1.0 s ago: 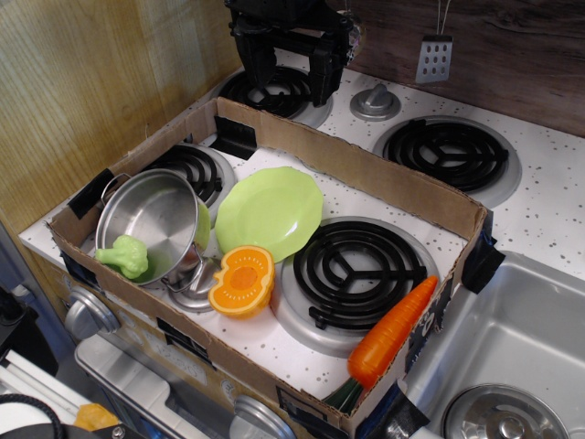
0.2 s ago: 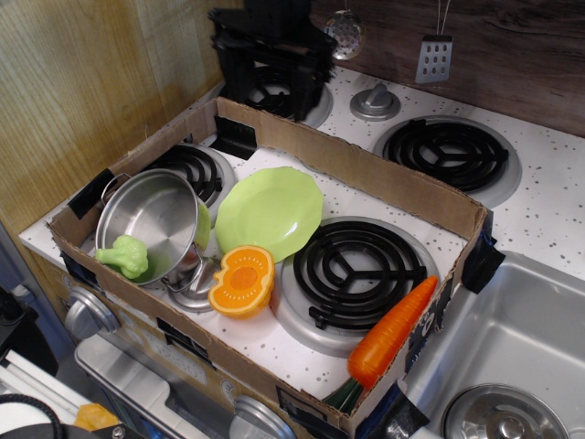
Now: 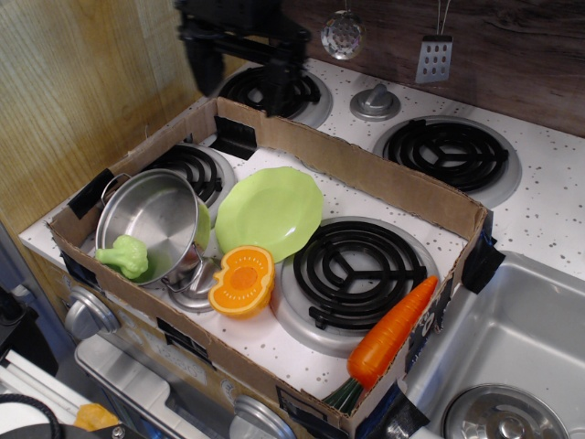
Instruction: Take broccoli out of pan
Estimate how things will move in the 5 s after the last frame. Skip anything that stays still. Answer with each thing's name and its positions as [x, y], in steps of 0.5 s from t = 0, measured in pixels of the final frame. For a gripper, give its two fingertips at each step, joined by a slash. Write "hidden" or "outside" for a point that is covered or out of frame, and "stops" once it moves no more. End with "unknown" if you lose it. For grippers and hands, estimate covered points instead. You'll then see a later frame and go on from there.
green toy broccoli: [124, 257] [124, 257] [124, 257] [124, 257] [123, 257] [121, 256] [121, 257] [122, 262] [125, 264] [137, 211] [200, 219]
black robot gripper: [207, 94]/[273, 114] [142, 138]/[203, 165] [108, 182]/[152, 209] [120, 212]/[162, 249] [125, 226]/[166, 263] [116, 221]/[150, 253] [119, 233]/[152, 265] [124, 248]/[150, 276] [132, 259]/[151, 279] [142, 207]/[167, 228] [186, 213]/[231, 237]

